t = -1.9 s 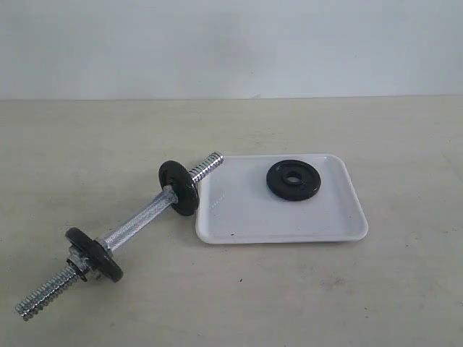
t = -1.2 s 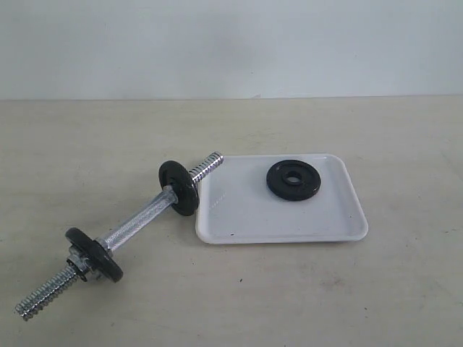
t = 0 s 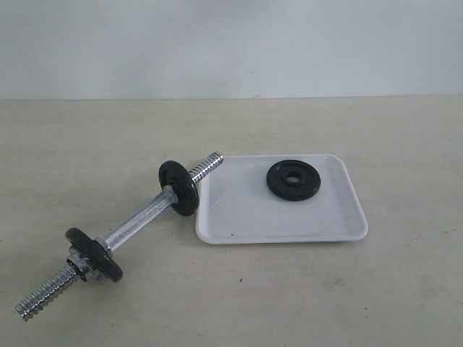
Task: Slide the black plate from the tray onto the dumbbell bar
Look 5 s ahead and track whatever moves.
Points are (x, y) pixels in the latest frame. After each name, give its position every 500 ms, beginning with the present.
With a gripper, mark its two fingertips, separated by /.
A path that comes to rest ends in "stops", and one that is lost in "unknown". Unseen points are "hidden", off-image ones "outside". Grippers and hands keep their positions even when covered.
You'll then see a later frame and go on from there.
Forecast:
robot's left gripper: outside outside outside outside outside outside outside (53, 61)/(55, 61) (93, 103)/(96, 104) (139, 159)/(142, 161) (142, 171)/(144, 173)
robot's right gripper: outside outside outside outside outside outside (433, 56)/(437, 55) (395, 94)/(398, 92) (367, 129)/(369, 127) (342, 133)/(344, 132) (327, 172)/(328, 171)

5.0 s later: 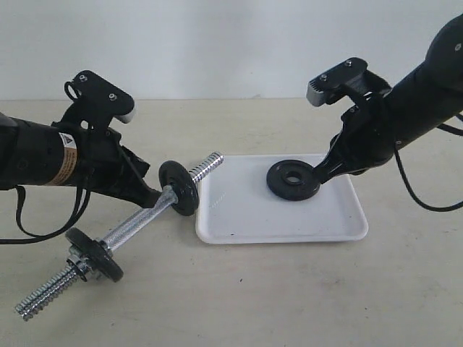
robot's left gripper: (142, 171)/(144, 173) (156, 177)/(158, 178) (144, 186)/(150, 191) (127, 180)/(158, 201) (133, 204)/(163, 225) (142, 212)/(160, 224) (145, 214)/(158, 223) (146, 220)/(161, 232) (148, 225)/(160, 234) (142, 214)/(154, 222) (141, 205)/(154, 213)
robot's right gripper: (327, 172)/(328, 171) (316, 176)/(318, 175) (316, 175)/(318, 174) (316, 175)/(318, 174) (316, 175)/(318, 174) (316, 175)/(318, 174) (316, 174)/(318, 172) (316, 173)/(318, 172) (316, 173)/(318, 171) (316, 169)/(318, 167) (316, 168)/(318, 166)

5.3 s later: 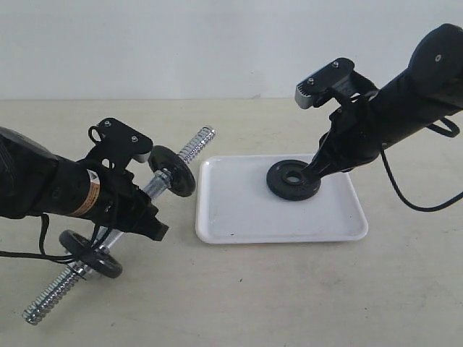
chrome dumbbell bar with black plates: (127, 218) (118, 205) (113, 197) (109, 199) (106, 198) (108, 195) (111, 197) (112, 198) stops
robot's left gripper: (141, 202)/(154, 211) (130, 189)/(144, 197) (124, 180)/(138, 188) (119, 174)/(134, 182) (115, 181)/(130, 188) (116, 177)/(131, 185) (121, 180)/(136, 188) (122, 181)/(137, 189) stops
robot's right gripper: (316, 168)/(318, 166) (316, 166)/(318, 165) (316, 166)/(318, 164) (316, 165)/(318, 164) (315, 158)/(317, 156) (315, 159)/(317, 158) (300, 153)/(302, 151) (304, 162)/(305, 161) (296, 164)/(298, 163) (283, 184)/(307, 162) (284, 187)/(313, 160)

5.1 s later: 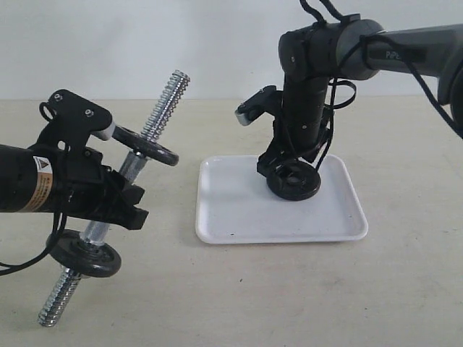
black weight plate: (293, 180) (293, 180) (293, 180) (293, 180) (293, 180) (293, 180) (294, 181) (297, 184) (285, 181) (283, 175) (291, 153)
robot's right gripper: (279, 190)/(308, 164) (282, 181)/(309, 160) (274, 177)/(302, 157) (273, 182)/(308, 161) (270, 181)/(307, 161) (271, 196)/(308, 176) (272, 196)/(309, 177) (276, 200)/(311, 180) (257, 190)/(290, 171) (262, 185)/(295, 165) (267, 167)/(301, 145)

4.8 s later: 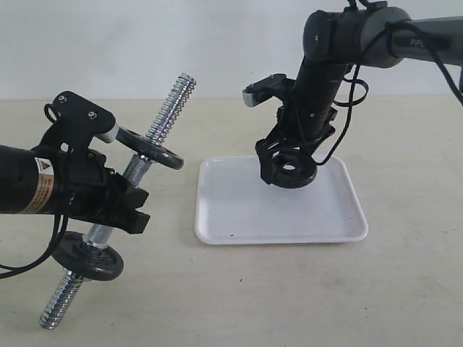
chrome dumbbell bar with black plates: (118, 202) (118, 202) (119, 202) (121, 204) (124, 210) (111, 199) (111, 207) (111, 206) (116, 198) (125, 192) (127, 186)
black weight plate: (290, 168) (285, 139) (279, 114) (280, 89) (273, 82) (266, 74) (246, 75) (240, 75) (239, 74) (239, 74) (236, 71)
robot's left gripper: (130, 186)/(144, 194) (130, 186)/(144, 194) (131, 186)/(145, 195) (134, 188)/(147, 197) (138, 194)/(150, 206) (123, 184)/(135, 196) (124, 193)/(135, 206) (124, 192)/(135, 204) (128, 183)/(140, 195) (137, 177)/(148, 189) (138, 172)/(150, 184)
robot's right gripper: (267, 180)/(301, 159) (262, 138)/(297, 116) (258, 122)/(292, 113) (261, 88)/(290, 89) (253, 78)/(282, 82) (247, 67)/(275, 76) (231, 63)/(261, 76) (218, 63)/(250, 79) (218, 63)/(250, 80) (218, 63)/(250, 80) (215, 57)/(246, 77)

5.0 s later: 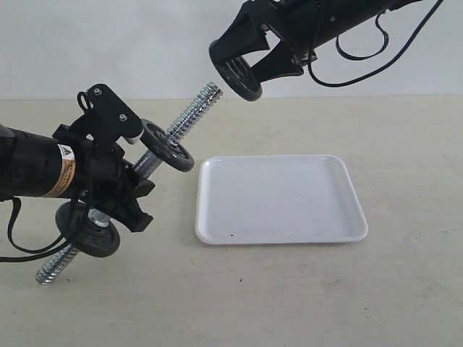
chrome dumbbell bar with black plates: (127, 186) (126, 185) (128, 178) (131, 179) (133, 183) (134, 181) (135, 178) (133, 176) (130, 174) stops
black weight plate: (236, 71) (225, 75) (224, 73) (224, 73) (221, 77) (219, 80) (219, 82) (215, 81) (210, 81) (208, 81) (206, 81)
robot's left gripper: (138, 172)/(150, 184) (138, 171)/(149, 183) (137, 168)/(148, 180) (141, 160)/(153, 172) (144, 168)/(156, 180) (144, 167)/(156, 179) (148, 165)/(159, 177) (152, 158)/(163, 169) (145, 155)/(156, 166) stops
robot's right gripper: (215, 57)/(246, 77) (202, 60)/(235, 80) (202, 61)/(235, 80) (202, 59)/(236, 78) (199, 61)/(232, 81) (198, 67)/(232, 84) (197, 69)/(231, 86) (195, 65)/(229, 84) (183, 70)/(219, 91) (179, 70)/(215, 90) (179, 71)/(215, 91)

